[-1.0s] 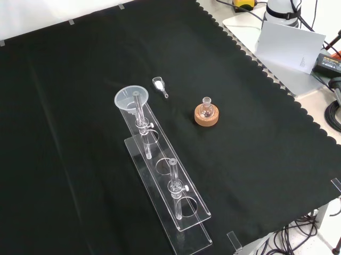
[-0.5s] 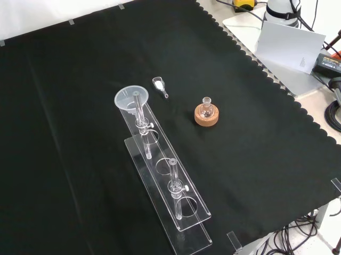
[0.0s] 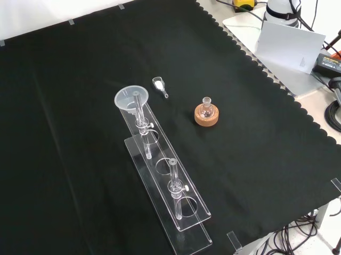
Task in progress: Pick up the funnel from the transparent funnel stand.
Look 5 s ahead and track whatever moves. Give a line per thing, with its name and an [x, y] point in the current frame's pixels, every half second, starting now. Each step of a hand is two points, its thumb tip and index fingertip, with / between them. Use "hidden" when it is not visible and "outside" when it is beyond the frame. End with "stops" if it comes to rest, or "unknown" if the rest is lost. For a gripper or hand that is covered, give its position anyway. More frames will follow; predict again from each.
five-fingered robot hand: outside outside [157, 13]/[93, 1] [147, 31]/[83, 11] [148, 53]/[84, 34] [156, 74]/[94, 61] [165, 94]/[105, 88] [168, 101]/[109, 101] [166, 100]/[107, 100] [159, 101]/[101, 98] [156, 105]/[99, 101]

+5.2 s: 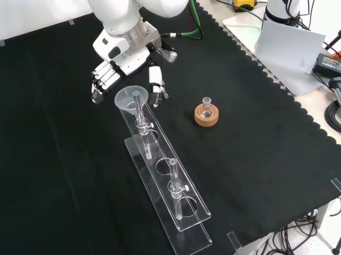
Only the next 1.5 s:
five-fingered robot hand: [155, 106]/[98, 103] [154, 108]/[98, 105] [152, 110]/[99, 109] [149, 110]/[101, 110]

